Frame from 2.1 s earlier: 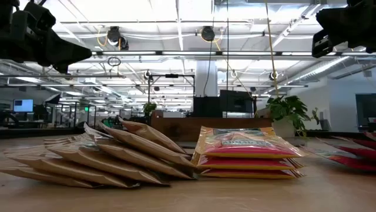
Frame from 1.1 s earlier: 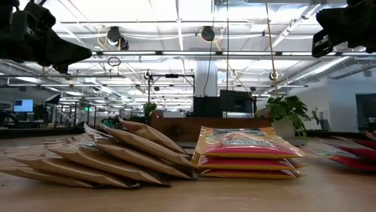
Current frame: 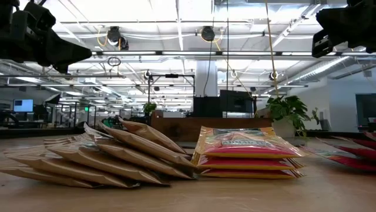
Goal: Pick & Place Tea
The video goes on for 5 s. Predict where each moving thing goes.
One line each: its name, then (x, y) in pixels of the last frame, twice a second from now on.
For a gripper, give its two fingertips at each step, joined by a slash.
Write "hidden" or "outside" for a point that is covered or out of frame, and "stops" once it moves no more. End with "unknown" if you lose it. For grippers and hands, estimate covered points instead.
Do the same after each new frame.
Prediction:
left gripper: (91, 54)/(90, 52) (91, 54)/(90, 52) (91, 54)/(90, 52) (91, 54)/(90, 52) (91, 54)/(90, 52) (91, 52)/(90, 50) (92, 53)/(91, 51) (114, 51)/(112, 48) (180, 29)/(178, 26) (259, 30)/(258, 25) (274, 30)/(274, 25)
right gripper: (317, 17)/(318, 14) (317, 17)/(318, 14) (317, 17)/(318, 14) (317, 17)/(318, 14) (317, 17)/(318, 14) (317, 17)/(318, 14) (317, 15)/(318, 12) (316, 16)/(317, 13) (318, 15)/(320, 12) (329, 4)/(331, 2) outside

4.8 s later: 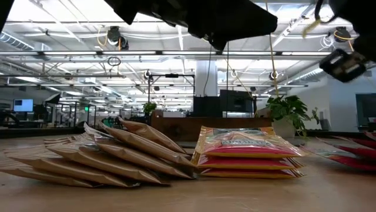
red strawberry tea packet: hidden hidden hidden hidden hidden hidden hidden (312, 108) (274, 76) (265, 64) (261, 65)
left gripper: (276, 25)/(276, 20) (272, 36)/(271, 32) (269, 43)/(269, 38) (269, 44)/(268, 39) (269, 44)/(268, 39) (268, 44)/(268, 39) (267, 45)/(267, 40) (264, 42)/(264, 37) (262, 60)/(264, 56) (260, 63)/(261, 59) (252, 71)/(254, 68)
right gripper: outside outside outside outside outside outside outside (307, 75)/(304, 73) (270, 47)/(267, 43) (261, 34)/(258, 30) (261, 34)/(258, 30)

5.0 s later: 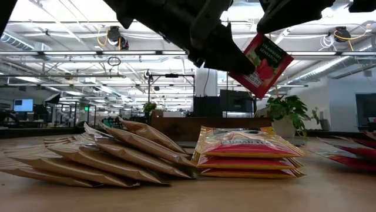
red strawberry tea packet: (261, 65) (259, 67) (258, 67) (259, 69) (258, 75) (244, 77) (240, 100) (241, 100) (243, 108) (252, 109) (252, 114)
left gripper: (252, 71)/(254, 68) (251, 72)/(253, 69) (251, 72)/(253, 69) (248, 75)/(251, 71) (192, 105)/(197, 101) (153, 122)/(160, 116) (148, 119)/(155, 113) (149, 118)/(156, 113) (150, 118)/(156, 112) (152, 117)/(159, 111) (152, 117)/(159, 111)
right gripper: (261, 34)/(258, 30) (264, 36)/(260, 32) (276, 61)/(270, 55) (272, 70)/(268, 64) (268, 74)/(264, 69) (251, 73)/(247, 70) (246, 95)/(242, 93) (246, 95)/(243, 93) (251, 106)/(247, 104) (257, 105)/(254, 103) (257, 112)/(254, 109)

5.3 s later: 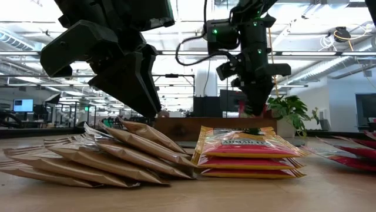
wooden tea box: (216, 129) (223, 129) (223, 129) (223, 129) (223, 129) (223, 129) (229, 129) stops
left gripper: (152, 117)/(159, 111) (154, 116)/(161, 110) (159, 101)/(163, 97) (152, 61)/(154, 59) (150, 101)/(153, 99) (157, 134)/(161, 131) (164, 134)/(167, 131) (161, 125)/(164, 122) (163, 106)/(167, 104) (187, 93)/(192, 90) (211, 79)/(217, 75)
right gripper: (257, 115)/(254, 113) (257, 117)/(253, 114) (260, 117)/(251, 114) (243, 74)/(241, 71) (248, 95)/(245, 92) (272, 125)/(270, 122) (271, 125)/(269, 122) (270, 118)/(268, 115) (272, 111)/(266, 108) (276, 117)/(265, 116) (281, 124)/(264, 124)

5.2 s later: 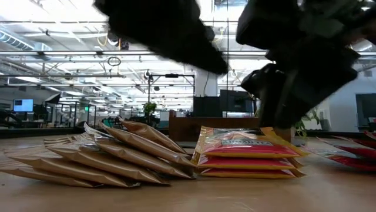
yellow and red tea packet: (247, 143) (246, 143) (245, 144) (250, 146) (271, 152) (292, 158) (305, 158) (291, 134) (276, 109) (211, 136) (205, 141)
yellow and red tea packet: (248, 157) (248, 158) (246, 159) (247, 157) (253, 162) (260, 166) (263, 167) (255, 157) (247, 147) (242, 150) (241, 149)
yellow and red tea packet: (250, 168) (250, 168) (250, 168) (250, 166) (246, 165) (241, 164) (239, 163) (244, 162) (250, 161) (252, 162) (254, 162)
brown tea packet: (152, 136) (152, 136) (153, 137) (154, 138) (156, 140) (158, 142) (160, 143) (161, 145) (163, 147) stops
brown tea packet: (147, 146) (147, 146) (148, 146) (147, 145) (150, 146) (153, 147) stops
left gripper: (221, 74)/(227, 69) (207, 95)/(215, 89) (206, 97)/(215, 91) (205, 101)/(213, 94) (205, 102)/(213, 96) (206, 103)/(214, 97) (207, 108)/(215, 102) (212, 127)/(220, 121) (216, 145)/(224, 141) (218, 136)/(226, 132) (225, 142)/(232, 137)
right gripper: (283, 127)/(264, 127) (292, 125)/(275, 134) (280, 137)/(267, 132) (278, 136)/(265, 134) (268, 129)/(258, 126) (258, 122)/(251, 118) (255, 118)/(248, 113) (280, 129)/(265, 123) (304, 140)/(282, 132) (281, 101)/(274, 95) (289, 122)/(270, 121)

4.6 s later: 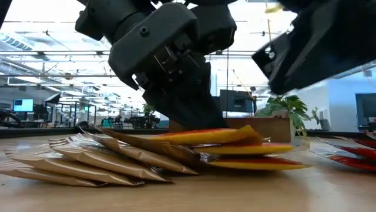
yellow and red tea packet: (207, 137) (204, 141) (219, 121) (217, 126) (208, 138) (206, 141) (207, 141) (208, 141) (207, 139) (207, 142) (206, 145)
yellow and red tea packet: (243, 149) (241, 150) (235, 148) (219, 146) (208, 147) (208, 149) (211, 149) (214, 149) (213, 150) (219, 152) (219, 153)
yellow and red tea packet: (254, 163) (254, 161) (238, 159) (280, 161) (310, 163) (310, 162) (311, 160) (311, 158) (311, 157) (314, 160) (314, 163)
left gripper: (219, 136)/(227, 131) (226, 143)/(234, 139) (212, 119)/(219, 114) (206, 104)/(214, 99) (199, 120)/(206, 115) (191, 135)/(198, 130) (185, 140)/(193, 135) (180, 144)/(188, 139) (179, 144)/(187, 140) (183, 144)/(192, 139) (189, 145)/(197, 140)
right gripper: (278, 93)/(272, 87) (292, 129)/(269, 129) (269, 144)/(253, 138) (249, 149)/(237, 141) (239, 149)/(226, 143) (240, 146)/(230, 141) (248, 140)/(240, 137) (255, 134)/(249, 133) (267, 140)/(262, 136) (247, 142)/(250, 139) (240, 144)/(246, 141)

